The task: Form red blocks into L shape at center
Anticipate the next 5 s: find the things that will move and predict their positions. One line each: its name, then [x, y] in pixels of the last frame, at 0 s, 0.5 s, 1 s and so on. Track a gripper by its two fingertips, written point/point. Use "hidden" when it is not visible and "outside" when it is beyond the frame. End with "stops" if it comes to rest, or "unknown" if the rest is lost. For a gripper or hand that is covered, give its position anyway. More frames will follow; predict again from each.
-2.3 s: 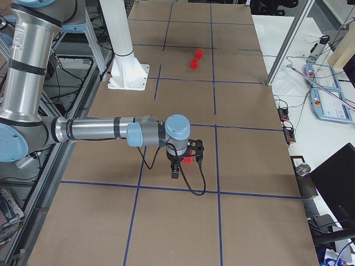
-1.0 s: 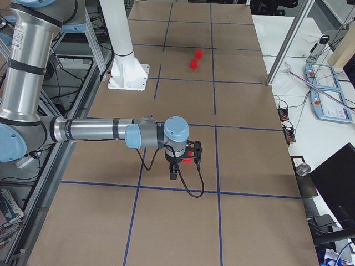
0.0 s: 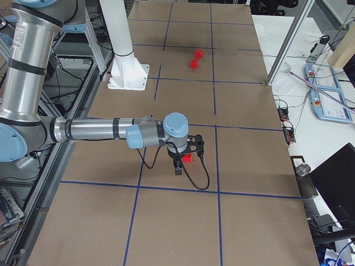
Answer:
red cube: [187, 156] [187, 156] [187, 156] [187, 156] [187, 156] [187, 156] [190, 138] [190, 116] [186, 94] [181, 73] [181, 74]
robot's right gripper: [177, 152]/[179, 169] [180, 143]/[182, 159] [189, 142]/[189, 157] [190, 143]/[187, 157] [188, 148]/[185, 162] [187, 150]/[184, 163] [190, 140]/[188, 148] [189, 108]/[189, 115] [182, 79]/[181, 85] [181, 70]/[180, 76] [182, 73]/[181, 78]

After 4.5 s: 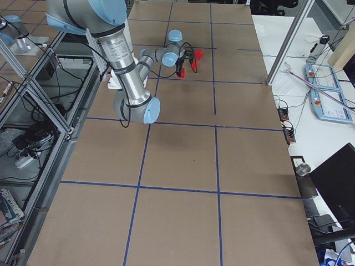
robot's left gripper: outside outside outside outside outside outside [198, 4]/[196, 6] [199, 26]/[197, 28] [195, 51]/[192, 56] [194, 57]/[192, 64] [196, 60]/[194, 66]
robot's right gripper: [181, 70]/[180, 76] [182, 73]/[181, 78] [183, 73]/[181, 78] [183, 73]/[181, 78] [183, 71]/[182, 77] [185, 62]/[183, 71] [190, 60]/[187, 71] [195, 73]/[193, 85] [195, 78]/[194, 89] stops

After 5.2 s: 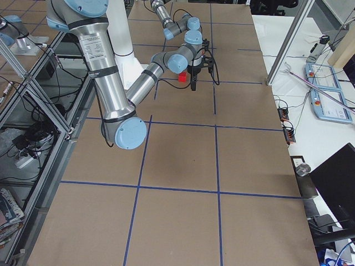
robot's left gripper: [196, 61]/[194, 66] [197, 63]/[196, 67] [197, 69]/[197, 73] [193, 73]/[193, 78] [192, 74]/[192, 79] [192, 74]/[192, 79] [192, 74]/[192, 78] [192, 71]/[192, 79] [196, 64]/[196, 71] [203, 50]/[202, 56] [207, 43]/[205, 49]

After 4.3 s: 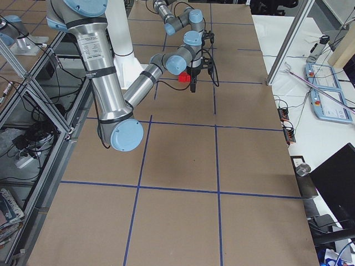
robot's left gripper: [202, 54]/[201, 61] [206, 44]/[204, 50] [206, 44]/[204, 50] [201, 48]/[199, 54] [200, 48]/[198, 54] [200, 49]/[198, 55] [200, 51]/[198, 55] [200, 51]/[200, 55] [190, 58]/[194, 61] [185, 61]/[191, 62] [189, 62]/[195, 63]

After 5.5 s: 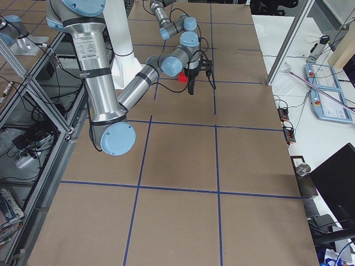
robot's left gripper: [190, 66]/[197, 66] [189, 68]/[196, 68] [189, 69]/[196, 69] [187, 70]/[194, 70] [186, 70]/[193, 71] [185, 69]/[196, 69] [186, 67]/[198, 67] [193, 53]/[204, 56] [196, 31]/[204, 35] [198, 10]/[201, 15] outside
robot's right gripper: [193, 82]/[192, 94] [193, 81]/[192, 94] [193, 81]/[191, 93] [193, 80]/[191, 93] [193, 80]/[191, 93] [192, 81]/[191, 93] [193, 81]/[191, 93] [195, 84]/[194, 96] [202, 94]/[202, 107] [209, 113]/[212, 129] [203, 134]/[205, 151]

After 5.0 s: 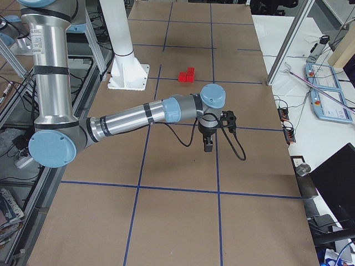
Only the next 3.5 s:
robot's right gripper: [203, 134]/[205, 151] [195, 146]/[196, 164] [188, 161]/[189, 180] [183, 166]/[183, 185] [181, 166]/[181, 185] [182, 165]/[182, 184] stops

